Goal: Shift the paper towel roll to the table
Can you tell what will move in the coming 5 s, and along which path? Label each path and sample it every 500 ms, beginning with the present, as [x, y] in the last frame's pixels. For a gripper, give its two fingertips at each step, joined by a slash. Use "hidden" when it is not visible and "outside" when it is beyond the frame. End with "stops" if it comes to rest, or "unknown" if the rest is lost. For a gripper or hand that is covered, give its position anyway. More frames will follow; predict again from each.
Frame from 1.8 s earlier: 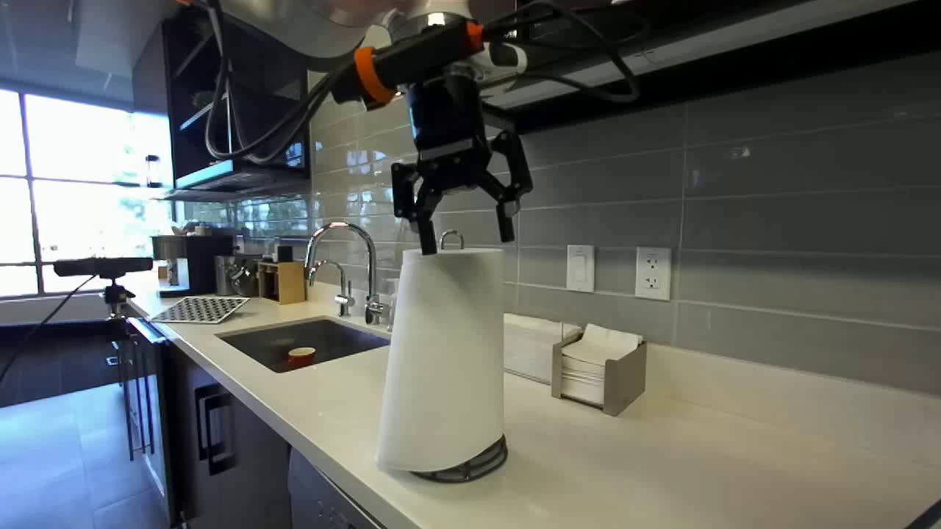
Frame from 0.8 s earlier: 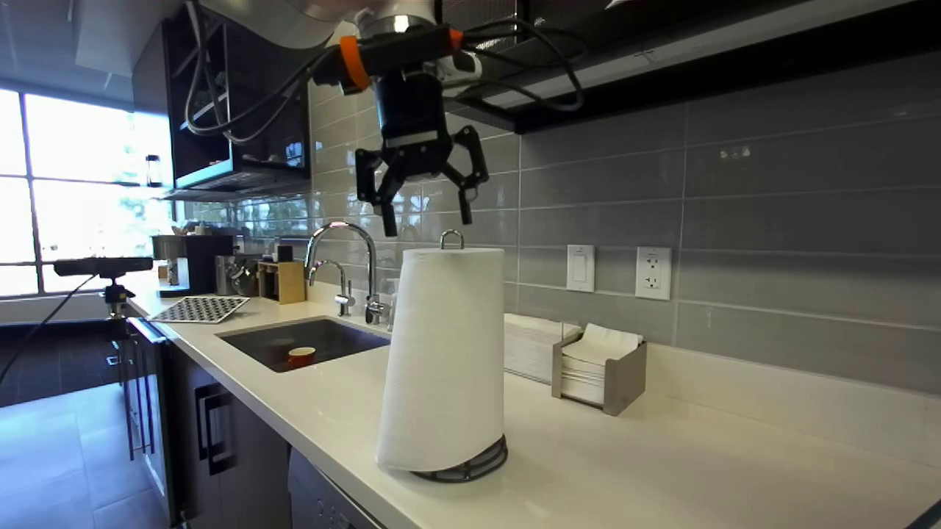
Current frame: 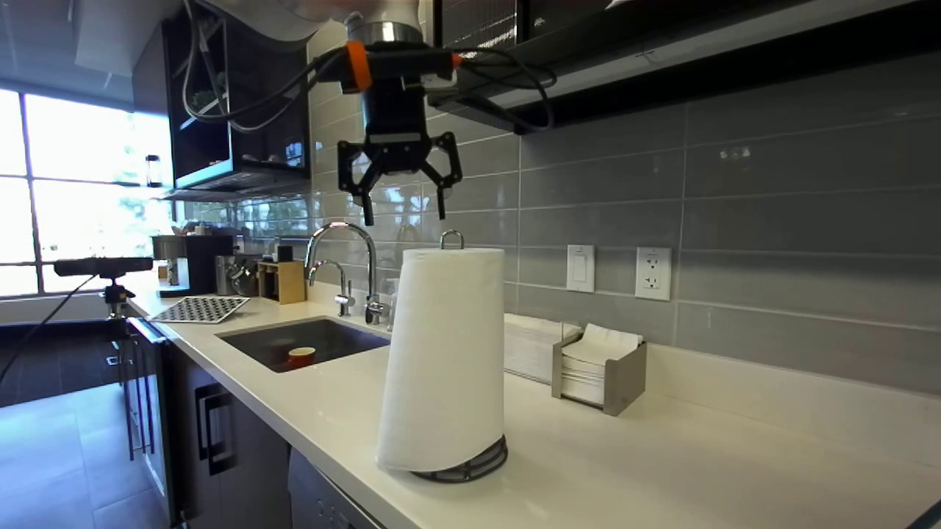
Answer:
gripper: [443, 219]/[376, 225] [443, 226]/[377, 233] [442, 235]/[382, 245] [439, 241]/[381, 252] [438, 242]/[382, 254] [442, 243]/[386, 256] [441, 245]/[386, 258] [443, 250]/[388, 263] [447, 251]/[393, 265] [443, 259]/[412, 269] [427, 264]/[424, 265]

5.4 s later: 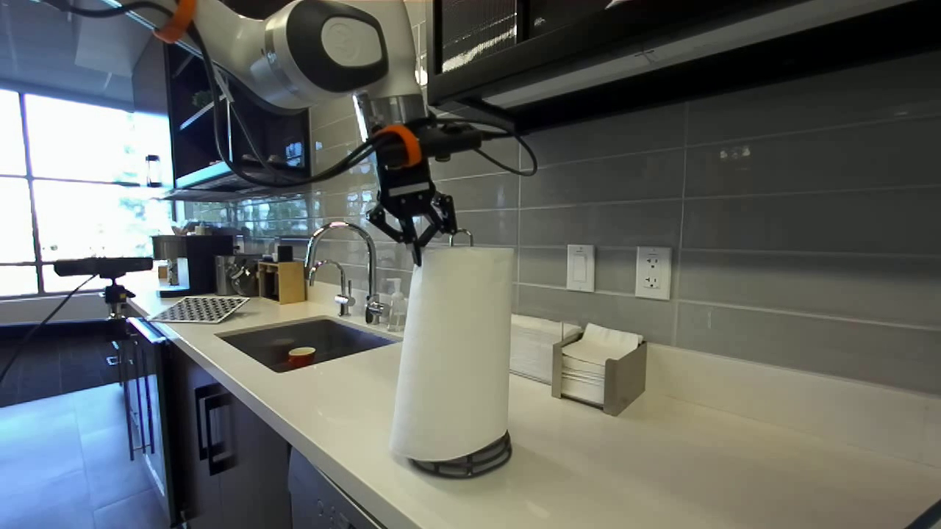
white paper towel roll: [456, 356] [453, 356] [448, 360] [448, 360] [448, 360] [448, 360] [450, 356] [453, 351] [455, 344] [456, 324] [457, 293]
gripper: [423, 264]/[422, 264] [425, 239]/[425, 239] [439, 219]/[425, 224] [450, 226]/[406, 237] [457, 247]/[403, 258] [458, 262]/[404, 272] [453, 262]/[421, 269] [449, 259]/[425, 265] [449, 253]/[426, 259] [450, 235]/[427, 241] [449, 208]/[425, 214]

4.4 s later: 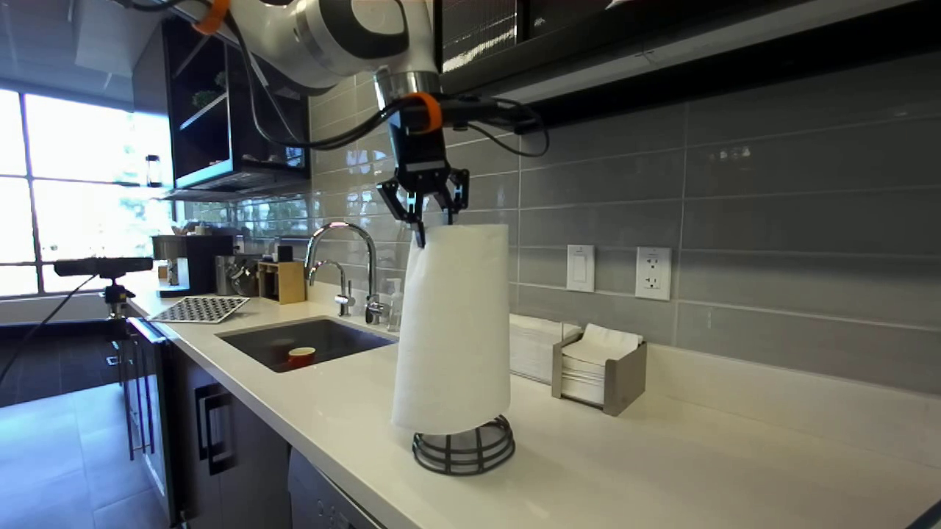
white paper towel roll: [456, 331] [457, 299] [459, 269] [463, 239] [467, 210] [471, 181] [474, 150] [478, 119] [486, 102] [497, 95] [507, 88]
metal wire towel holder: [463, 388] [467, 389] [472, 389] [480, 388] [487, 387] [495, 386] stops
gripper: [450, 239]/[426, 245] [449, 214]/[426, 220] [450, 183]/[426, 190] [453, 150]/[428, 158] [452, 122]/[428, 132] [452, 104]/[428, 115] [449, 71]/[427, 85] [446, 39]/[424, 56] outside/[427, 17] outside outside

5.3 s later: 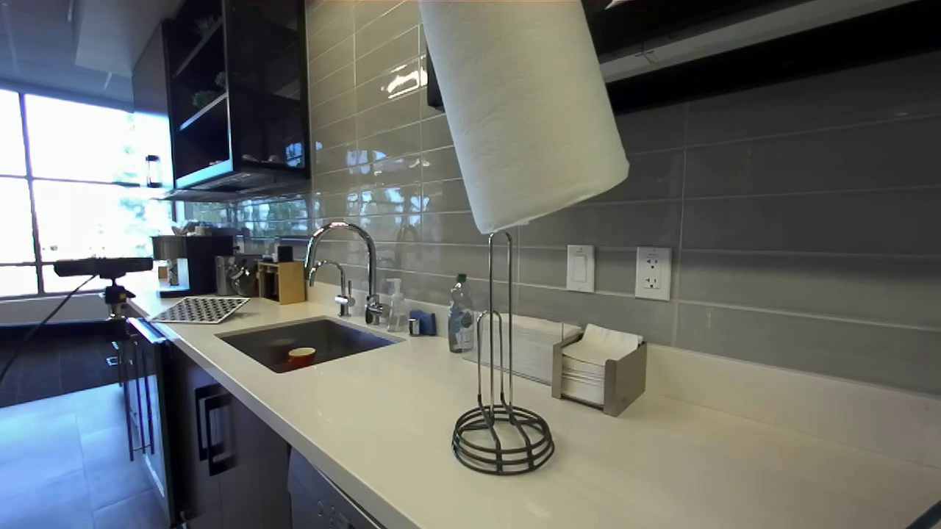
white paper towel roll: [518, 88] [541, 122] [532, 185] [552, 267] [575, 330] [571, 374] [564, 397] [558, 414] [551, 421] [546, 426] [544, 426]
gripper: outside outside/[481, 23] [511, 70]/[485, 91] [534, 144]/[509, 158] [556, 204]/[530, 212] [559, 258]/[534, 259] [553, 289]/[530, 287] [552, 304]/[528, 301] [559, 302]/[521, 298] [573, 275]/[520, 275] [576, 215]/[520, 225]

